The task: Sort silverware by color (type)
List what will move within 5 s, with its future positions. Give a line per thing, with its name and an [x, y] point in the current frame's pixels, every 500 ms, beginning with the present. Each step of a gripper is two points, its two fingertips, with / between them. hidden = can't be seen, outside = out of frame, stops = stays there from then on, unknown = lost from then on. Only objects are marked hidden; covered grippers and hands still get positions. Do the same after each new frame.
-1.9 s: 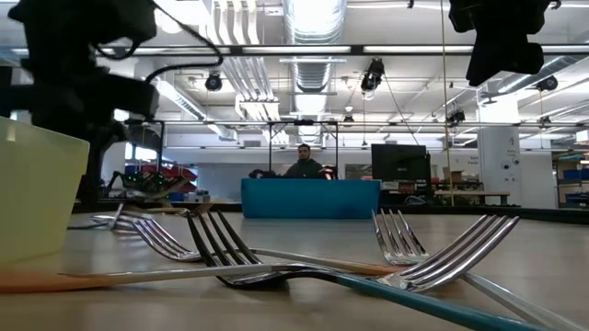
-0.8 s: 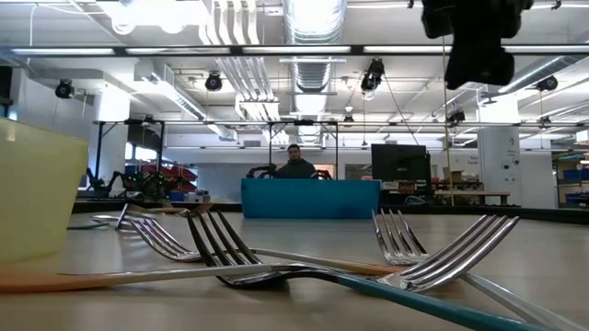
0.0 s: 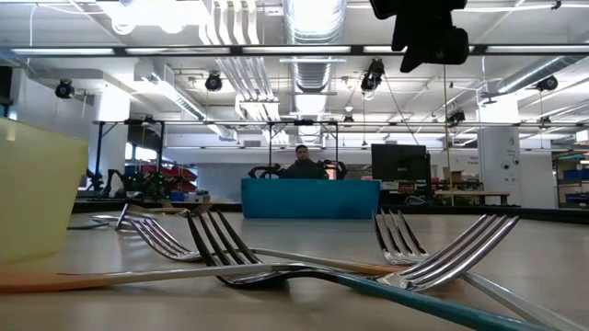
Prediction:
orange-handled fork: [262, 270] [262, 270] [262, 270] [262, 270] [261, 270] [260, 235] [274, 101] [285, 109] [311, 153] hidden hidden
teal-handled fork: [354, 280] [354, 280] [354, 280] [354, 280] [355, 279] [369, 275] [410, 281] stops
orange-handled fork: [271, 253] [271, 253] [271, 253] [271, 253] [271, 253] [278, 254] [302, 257] stops
white-handled silver fork: [465, 276] [465, 276] [465, 276] [465, 276] [464, 276] [471, 274] [514, 268] stops
robot's left gripper: outside outside outside outside outside outside outside outside outside [59, 3]/outside outside
robot's right gripper: [398, 47]/[405, 65] [414, 52]/[424, 75] [338, 58]/[339, 90] [232, 154]/[249, 176] [254, 253]/[265, 254] [263, 274]/[263, 273] [277, 46]/[277, 47] [281, 87]/[281, 87] [317, 153]/[318, 153] [344, 145]/[347, 147] [372, 45]/[376, 52]

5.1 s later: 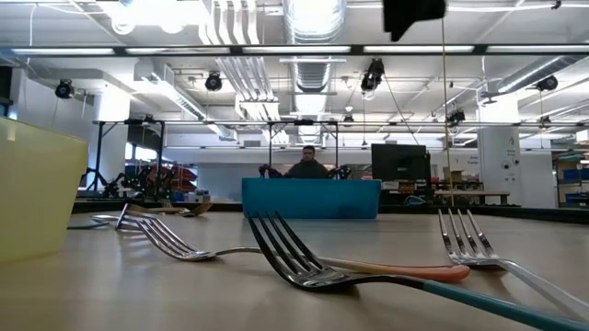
teal-handled fork: [410, 281] [410, 281] [410, 281] [410, 281] [390, 279] [369, 202] [382, 17] hidden hidden hidden hidden
robot's left gripper: outside outside [405, 49]/outside [455, 259]/[447, 279] [427, 329]/outside [322, 256]/[322, 256] [355, 22]/[355, 22] outside outside outside outside
robot's right gripper: [388, 33]/[393, 40] [489, 9]/[491, 18] outside outside outside outside outside outside outside outside outside

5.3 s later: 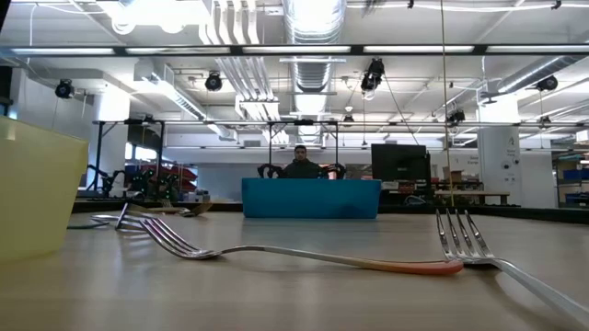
orange-handled fork: [300, 253] [300, 253] [300, 253] [300, 253] [300, 253] [300, 253] [300, 253] [297, 253] [291, 226] [307, 162] [316, 123]
robot's left gripper: outside outside outside outside outside [352, 33]/outside [323, 175]/[309, 178] [257, 263]/[239, 271] [253, 265]/[252, 265] [276, 138]/[276, 138] [310, 121]/[310, 121]

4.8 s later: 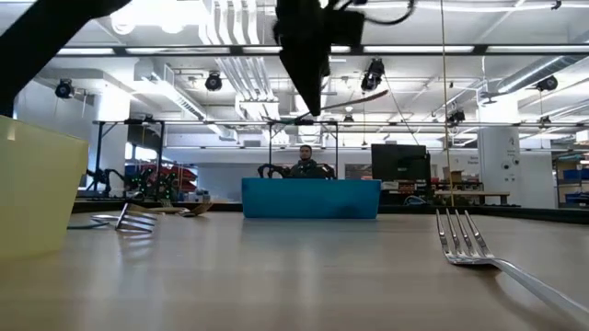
orange-handled fork: [336, 107] [285, 147] hidden hidden hidden hidden hidden hidden hidden hidden hidden
white-handled silver fork: [511, 269] [511, 269] [511, 269] [511, 269] [511, 269] [511, 269] [511, 269] [513, 269] [522, 269] [439, 213] [356, 156]
robot's left gripper: [313, 111]/[313, 111] [293, 140]/[293, 140] [265, 132]/[267, 127] [268, 36]/[270, 27] [195, 9]/[198, 1] outside outside outside outside outside outside
robot's right gripper: outside outside [527, 18]/[526, 34] [453, 86]/[448, 94] [404, 122]/[413, 138] [379, 75]/[393, 96] [519, 118]/[462, 122] [562, 173]/[501, 173] [547, 248]/[488, 242] [525, 284]/[502, 281] [372, 126]/[371, 126]

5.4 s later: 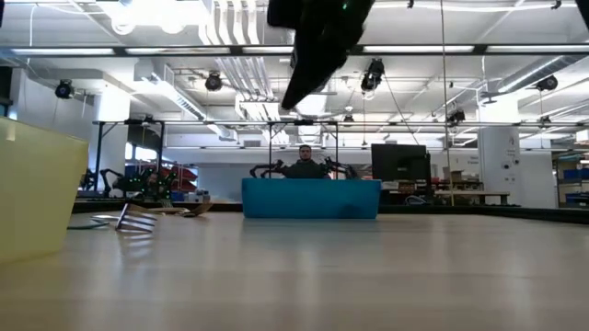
gray-handled silver fork: [121, 220] [121, 220] [121, 220] [121, 220] [121, 220] [121, 220] [121, 220] [126, 220] [134, 220] stops
robot's left gripper: outside outside outside [49, 58]/[48, 48] [28, 99]/[14, 90] [47, 153]/[37, 149] [100, 165]/[89, 164] [109, 212]/[95, 215] [138, 206]/[122, 209] [138, 235]/[119, 240] [144, 226]/[144, 226]
robot's right gripper: [288, 101]/[288, 101] [316, 164]/[316, 164] [323, 166]/[324, 168] [320, 128]/[323, 135] [323, 80]/[326, 87] [348, 80]/[353, 87] stops

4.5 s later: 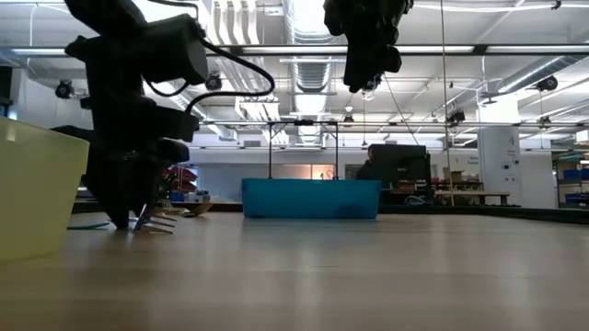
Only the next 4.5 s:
gray-handled silver fork: [139, 220] [136, 218] [152, 103] hidden hidden hidden hidden hidden hidden hidden
blue-handled utensil: [72, 226] [72, 226] [72, 226] [72, 226] [72, 226] [72, 226] [72, 226] [72, 226] [72, 226] [113, 165]
robot's left gripper: [138, 235]/[119, 240] [144, 226]/[144, 226] [168, 108]/[168, 108] outside outside outside [38, 169]/[12, 169] [18, 235]/outside [5, 244]/outside [72, 190]/[72, 190]
robot's right gripper: [349, 83]/[354, 89] [349, 83]/[354, 89] [351, 84]/[355, 91] [355, 91]/[359, 97] [357, 94]/[362, 100] [384, 105]/[389, 110] [390, 105]/[393, 110] [387, 105]/[391, 109] [380, 104]/[384, 109] [374, 102]/[379, 108]

